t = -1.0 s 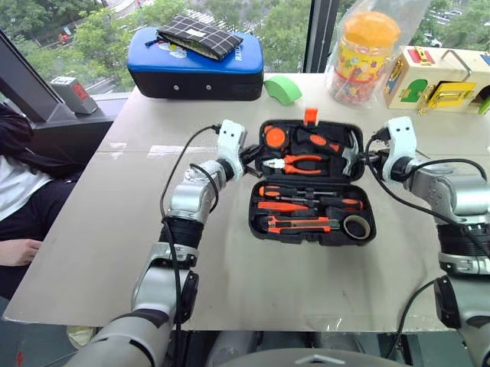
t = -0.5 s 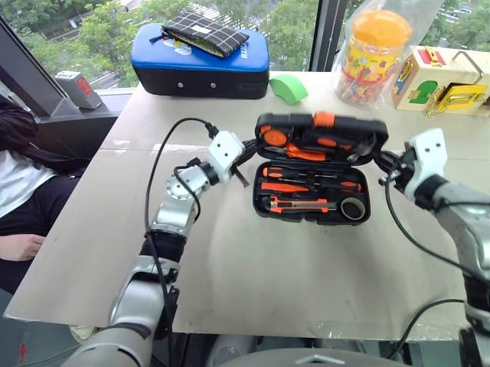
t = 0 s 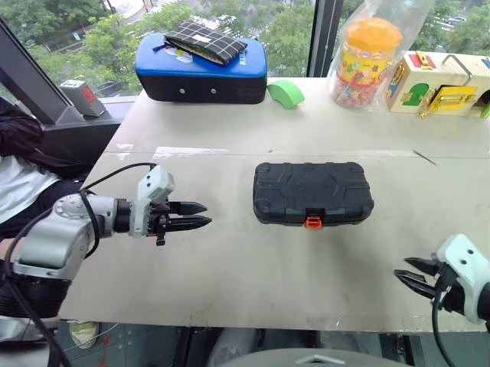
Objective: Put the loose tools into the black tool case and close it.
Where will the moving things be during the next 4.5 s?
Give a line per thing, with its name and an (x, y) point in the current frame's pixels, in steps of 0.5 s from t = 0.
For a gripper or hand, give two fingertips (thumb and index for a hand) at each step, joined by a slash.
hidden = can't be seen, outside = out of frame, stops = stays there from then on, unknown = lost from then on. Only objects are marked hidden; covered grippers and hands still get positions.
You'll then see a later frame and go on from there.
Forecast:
black tool case: (312, 194) (314, 188) (314, 179) (312, 179) (309, 178) (305, 177) stops
left gripper: (207, 208)/(212, 220) (260, 206)/(265, 212) (287, 183)/(291, 186) (291, 189)/(295, 192) (289, 189)/(293, 192) (288, 192)/(292, 196) stops
right gripper: (403, 259)/(394, 272) (353, 209)/(351, 215) (358, 201)/(354, 205) (323, 208)/(320, 212) (321, 195)/(318, 199) (326, 172)/(322, 176) (337, 202)/(334, 206) (331, 194)/(328, 198) (328, 187)/(325, 191) (332, 171)/(328, 174)
human hand: (17, 241)/(15, 248) (48, 238)/(45, 245) (48, 238)/(45, 245) (46, 241)/(43, 248) (43, 245)/(40, 252) (45, 248)/(42, 254) (47, 247)/(44, 254) (47, 247)/(44, 254) (44, 250)/(41, 257) (44, 250)/(41, 257)

